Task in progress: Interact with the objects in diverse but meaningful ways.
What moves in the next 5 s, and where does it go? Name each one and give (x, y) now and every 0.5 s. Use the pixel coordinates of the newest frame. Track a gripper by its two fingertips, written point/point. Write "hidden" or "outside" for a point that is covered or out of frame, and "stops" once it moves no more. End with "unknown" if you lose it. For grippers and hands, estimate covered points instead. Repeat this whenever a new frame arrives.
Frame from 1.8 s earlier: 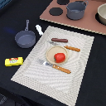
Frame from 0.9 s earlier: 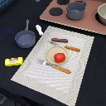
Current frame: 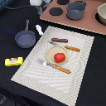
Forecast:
white toy fish: (39, 30) (39, 30) (39, 30) (39, 30) (39, 30) (39, 30) (40, 30) (43, 28) (44, 23) (46, 17) (50, 19)
gripper: (43, 8)/(46, 5) (44, 15)/(46, 12) (43, 20)/(46, 18) (42, 23)/(46, 22) (41, 25)/(45, 23) (41, 28)/(44, 27) (41, 30)/(44, 28) (43, 29)/(46, 28) (44, 28)/(47, 26) (46, 18)/(50, 16) (49, 20)/(53, 18)

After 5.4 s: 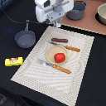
white toy fish: (55, 23) (57, 26) (59, 30) (61, 33) stops
gripper: (55, 24)/(59, 22) (61, 29)/(65, 27) (62, 32)/(66, 30) (62, 33)/(65, 31) (65, 26)/(69, 24) (56, 28)/(60, 26) (45, 32)/(50, 31) (34, 39)/(40, 38) (22, 48)/(28, 47) (20, 52)/(25, 49) (17, 54)/(19, 49)

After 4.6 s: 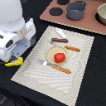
yellow butter box: (14, 62) (14, 62) (14, 62) (14, 62) (14, 62) (14, 62) (17, 59) (22, 60) (29, 65) (35, 72) (41, 76)
gripper: (20, 52)/(24, 49) (16, 54)/(18, 50) (11, 61)/(13, 56) (14, 63)/(15, 58) (14, 63)/(15, 58) (14, 63)/(15, 58) (15, 61)/(17, 56) (21, 62)/(23, 57) (27, 67)/(30, 62) (33, 74)/(37, 69) (39, 77)/(43, 73)

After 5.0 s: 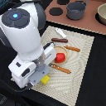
gripper: (39, 77)/(43, 73) (43, 75)/(48, 70) (45, 61)/(50, 56) (45, 45)/(49, 41) (42, 32)/(46, 28) (42, 21)/(45, 18) (41, 20)/(45, 18) (38, 23)/(43, 21) (35, 27)/(39, 26) (33, 32)/(38, 31) (33, 34)/(38, 34)

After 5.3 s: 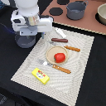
gray long-handled pan: (26, 38) (26, 38) (26, 38) (27, 30) (32, 14) (41, 4) (49, 1) (54, 2) (54, 2) (54, 1) (55, 3)
gripper: (33, 36)/(38, 36) (33, 38)/(37, 38) (33, 40)/(37, 40) (35, 34)/(39, 34) (41, 13)/(46, 13) outside outside outside outside outside (64, 1)/(68, 0)

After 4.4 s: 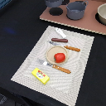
gray long-handled pan: (54, 1) (55, 3) (56, 4) (56, 5) (57, 7) (57, 7) stops
gripper: outside (64, 0)/outside (65, 3)/(69, 3) (63, 4)/(66, 4) (64, 5)/(68, 5) (64, 7)/(68, 6) (64, 4)/(68, 4) outside outside outside outside

